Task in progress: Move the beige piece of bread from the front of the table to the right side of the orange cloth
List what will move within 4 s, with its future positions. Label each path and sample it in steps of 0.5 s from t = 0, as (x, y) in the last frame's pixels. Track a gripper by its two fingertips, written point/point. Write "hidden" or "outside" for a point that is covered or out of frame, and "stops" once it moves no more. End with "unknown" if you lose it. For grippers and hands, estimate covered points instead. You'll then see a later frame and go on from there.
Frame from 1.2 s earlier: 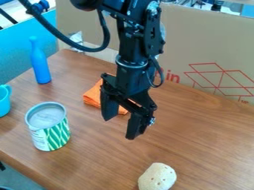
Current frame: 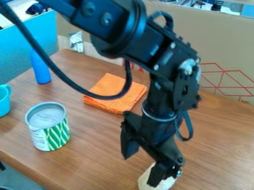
beige piece of bread: (157, 179) (161, 179) (157, 175) (153, 172) (149, 157) (147, 139) (158, 115) (164, 106) (167, 107)
black robot gripper: (126, 158)/(152, 185) (137, 167)/(163, 189) (137, 168)/(164, 189) (137, 168)/(159, 189) (135, 154)/(153, 172) (135, 135)/(150, 150) (147, 113)/(161, 124) (153, 106)/(168, 115) (155, 107)/(173, 118)

